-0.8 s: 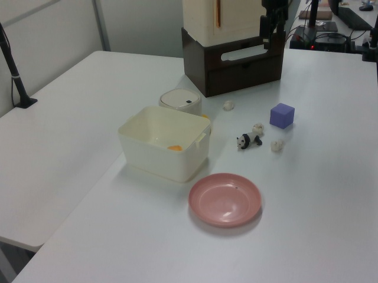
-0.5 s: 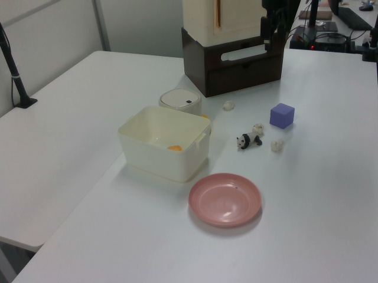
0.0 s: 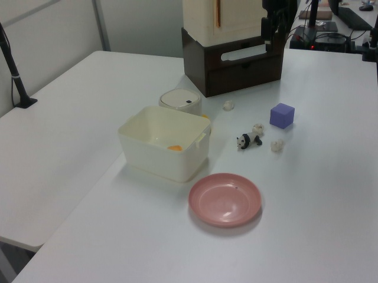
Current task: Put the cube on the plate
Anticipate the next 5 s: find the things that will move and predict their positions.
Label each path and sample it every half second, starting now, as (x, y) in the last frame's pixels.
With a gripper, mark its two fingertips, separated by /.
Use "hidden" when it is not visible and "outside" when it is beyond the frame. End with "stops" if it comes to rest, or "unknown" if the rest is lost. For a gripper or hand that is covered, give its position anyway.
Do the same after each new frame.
purple cube: (282, 116) (282, 116) (282, 116) (282, 116) (282, 116) (282, 116) (276, 113) (254, 123) (242, 165) (229, 192) (228, 193)
black robot gripper: (268, 51)/(282, 42) (268, 53)/(282, 43) (268, 61)/(281, 51) (265, 89)/(278, 78) (272, 109)/(285, 97) (273, 119)/(284, 108) (267, 116)/(277, 106) (244, 125)/(255, 113) (230, 167)/(244, 153) (216, 171)/(239, 156) (250, 91)/(266, 78)

